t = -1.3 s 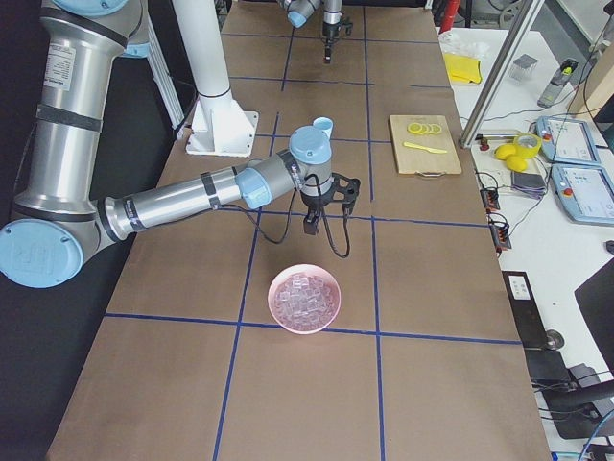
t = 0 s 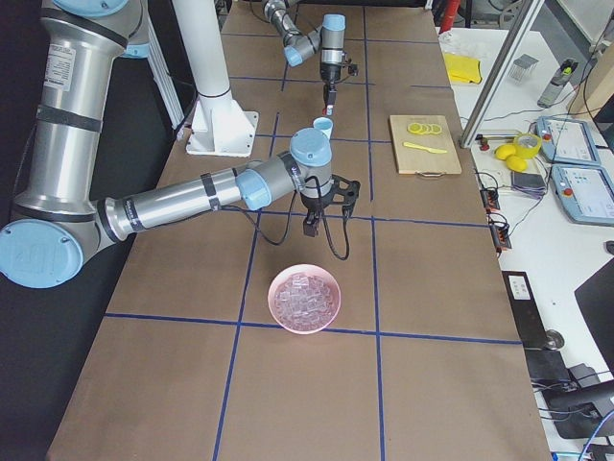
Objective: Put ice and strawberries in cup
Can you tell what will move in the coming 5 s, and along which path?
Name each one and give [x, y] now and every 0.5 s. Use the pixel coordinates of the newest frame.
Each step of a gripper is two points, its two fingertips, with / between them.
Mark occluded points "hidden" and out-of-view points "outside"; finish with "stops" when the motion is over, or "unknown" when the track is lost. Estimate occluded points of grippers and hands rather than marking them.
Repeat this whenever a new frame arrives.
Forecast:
left gripper: [309, 236]/[312, 230] [308, 236]/[311, 230] [308, 236]/[311, 230] [307, 236]/[310, 230] [307, 236]/[310, 230] [306, 246]/[309, 241] [303, 279]/[305, 272] [299, 313]/[300, 304] [300, 316]/[301, 307] [301, 319]/[302, 311] [302, 324]/[302, 315]
right gripper: [329, 114]/[329, 110] [328, 116]/[328, 112] [328, 116]/[328, 112] [328, 115]/[328, 110] [327, 112]/[327, 106] [328, 72]/[328, 67] outside outside outside outside outside

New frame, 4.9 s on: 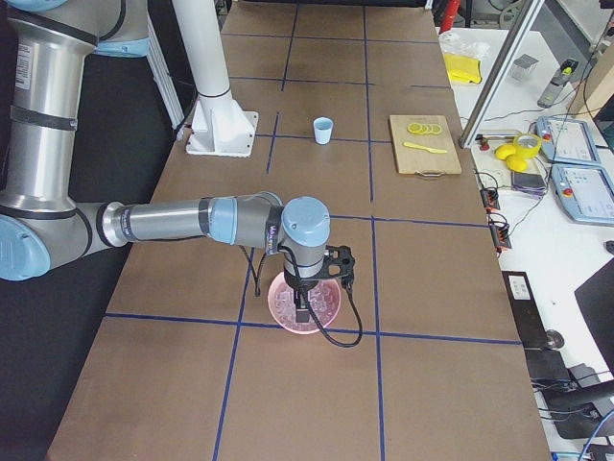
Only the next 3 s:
left gripper: [302, 322]/[302, 313] [303, 333]/[303, 324] [304, 340]/[304, 330] [308, 337]/[308, 327] [312, 334]/[312, 324] [315, 331]/[315, 321] [316, 329]/[316, 320]

